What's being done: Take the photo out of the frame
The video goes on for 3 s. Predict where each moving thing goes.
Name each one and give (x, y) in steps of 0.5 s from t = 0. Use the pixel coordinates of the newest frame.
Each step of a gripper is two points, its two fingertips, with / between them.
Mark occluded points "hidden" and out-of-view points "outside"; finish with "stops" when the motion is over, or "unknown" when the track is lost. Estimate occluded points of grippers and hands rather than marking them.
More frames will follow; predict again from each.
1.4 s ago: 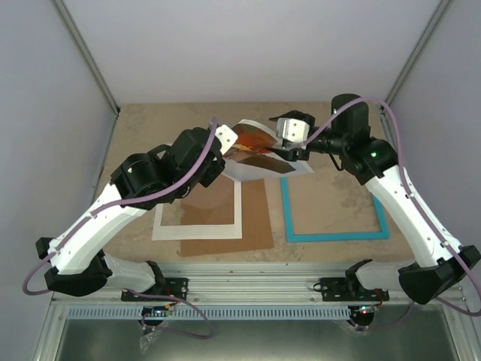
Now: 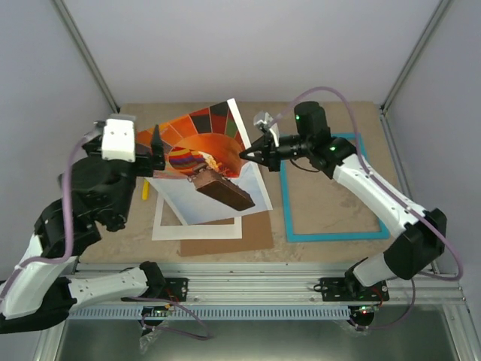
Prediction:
hot air balloon photo: (205, 165) (219, 182) (223, 191) (225, 198) stops
robot's left gripper: (111, 123)/(158, 128) (138, 146)/(179, 150) (150, 173)/(186, 173) (136, 169)/(171, 162) (131, 169)/(166, 160) (127, 172)/(160, 161) (110, 181)/(138, 169)
robot's right gripper: (240, 155)/(241, 155) (247, 168)/(247, 167) (254, 174)/(254, 174) (254, 181)/(255, 181) (262, 171)/(272, 171) (309, 153)/(334, 151) (347, 167)/(381, 166)

